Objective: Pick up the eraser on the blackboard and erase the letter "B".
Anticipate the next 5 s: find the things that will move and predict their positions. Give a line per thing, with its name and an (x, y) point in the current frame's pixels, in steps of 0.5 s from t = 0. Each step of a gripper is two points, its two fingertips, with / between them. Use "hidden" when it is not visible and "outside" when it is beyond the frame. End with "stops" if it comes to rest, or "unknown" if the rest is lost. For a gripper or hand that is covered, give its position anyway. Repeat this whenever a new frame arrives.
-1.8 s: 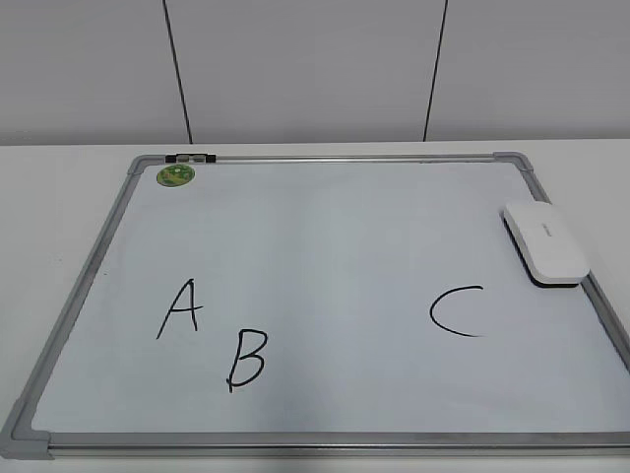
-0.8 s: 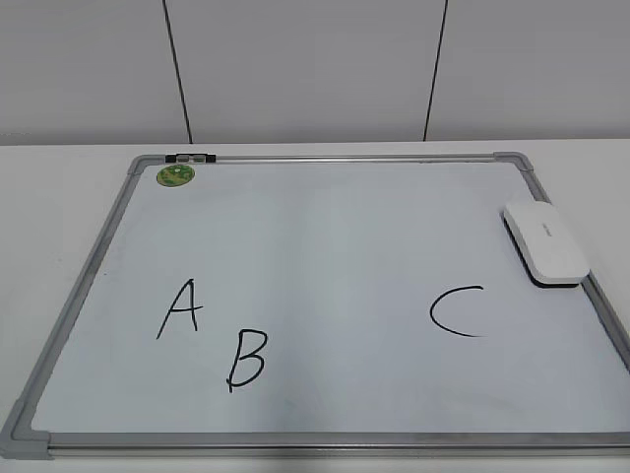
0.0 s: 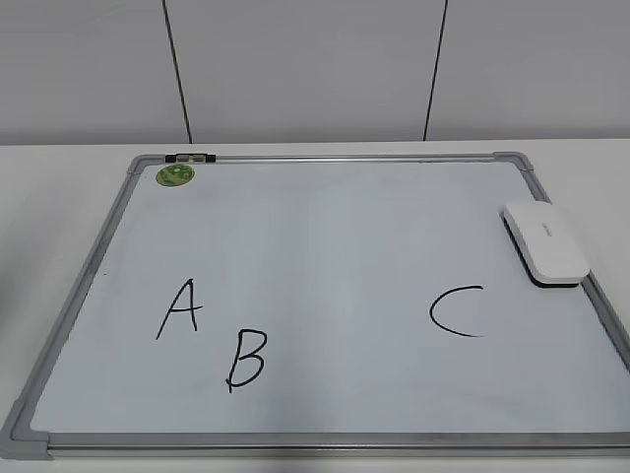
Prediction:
left gripper: outside (56, 253)/(2, 256) (67, 263)/(23, 265) (83, 270)/(51, 273) (90, 277)/(64, 280) (90, 282)/(73, 285) stops

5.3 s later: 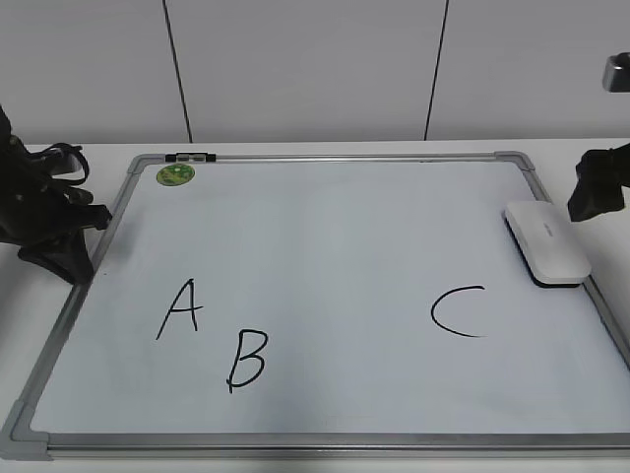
white eraser: (545, 244) (545, 244) (545, 244) (550, 245) (526, 216) (397, 233) (315, 300) (304, 325) (295, 328) (288, 321) (268, 344)
right gripper: (573, 220)/(628, 221) (547, 232)/(605, 232) (521, 244)/(580, 242) (523, 253)/(585, 245) (499, 227)/(558, 213) (375, 251)/(425, 218) (300, 331)/(335, 290) (291, 357)/(323, 314) (282, 359)/(314, 316) (274, 352)/(307, 309) (253, 384)/(286, 336)

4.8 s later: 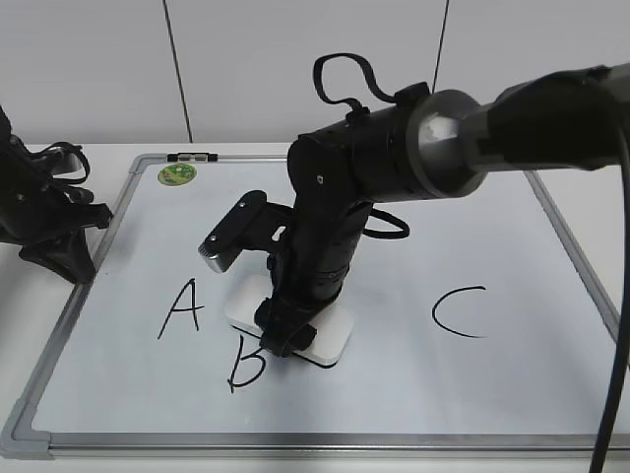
white eraser: (288, 321) (238, 377) (240, 375) (283, 330) (350, 291) (472, 246) (548, 224) (553, 237) (565, 248) stops
left gripper: (90, 282)/(79, 284) (90, 282)/(79, 284) (90, 282)/(79, 284) (91, 282)/(79, 284) (91, 282)/(79, 284) (91, 282)/(79, 284) (91, 282)/(79, 284) (91, 282)/(79, 284) (91, 282)/(79, 284) (91, 280)/(78, 282) (104, 227)/(67, 234)
right gripper: (274, 353)/(307, 309) (223, 430)/(254, 376) (219, 431)/(252, 375) (261, 376)/(296, 327) (327, 321)/(364, 281) (447, 266)/(496, 237) (521, 237)/(579, 218) (526, 248)/(588, 234) (535, 255)/(600, 246) (534, 250)/(597, 245) (557, 202)/(626, 196)

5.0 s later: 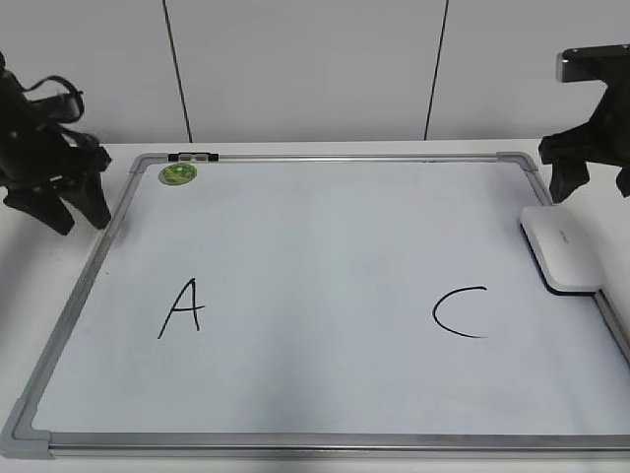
left gripper: (104, 227)/(67, 234) (39, 87)/(0, 91) outside outside outside outside outside outside outside outside outside
right gripper: (557, 202)/(626, 196) (595, 141)/(628, 136) outside outside outside outside outside outside outside outside outside

